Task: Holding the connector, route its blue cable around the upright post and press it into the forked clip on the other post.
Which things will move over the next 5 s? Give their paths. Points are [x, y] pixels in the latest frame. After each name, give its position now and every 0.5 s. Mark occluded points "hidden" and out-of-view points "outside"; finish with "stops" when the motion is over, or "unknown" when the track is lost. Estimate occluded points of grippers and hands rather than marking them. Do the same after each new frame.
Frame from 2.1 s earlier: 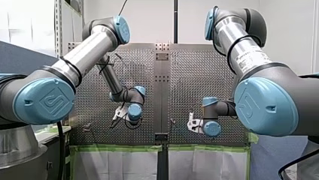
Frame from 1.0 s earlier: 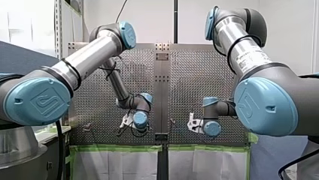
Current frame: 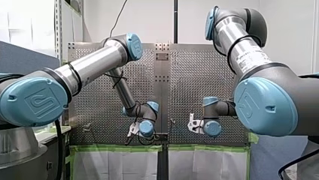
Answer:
robot's left gripper: [151, 136] [153, 141] [159, 143] [160, 135] [157, 137] [159, 136] [160, 127] [166, 126] [164, 126] [162, 126] [165, 123]
robot's right gripper: [205, 126] [204, 125] [204, 125] [205, 125] [205, 124] [201, 125] stops

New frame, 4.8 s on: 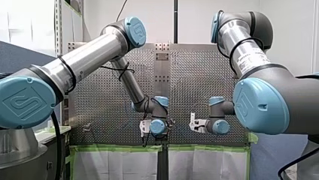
robot's right gripper: [199, 125] [200, 126] [202, 126] [202, 126] [202, 125] [203, 124] [203, 124] [203, 124] [204, 122] [205, 120] [205, 120]

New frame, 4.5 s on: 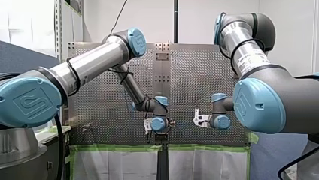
robot's left gripper: [167, 122] [166, 123] [165, 128] [168, 129] [167, 125] [168, 125] [170, 125] [171, 123] [171, 124] [170, 124] [165, 121]

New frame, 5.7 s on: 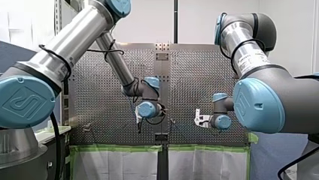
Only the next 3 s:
robot's left gripper: [163, 111] [160, 103] [156, 95] [149, 98] [142, 116] [142, 117] [144, 114]

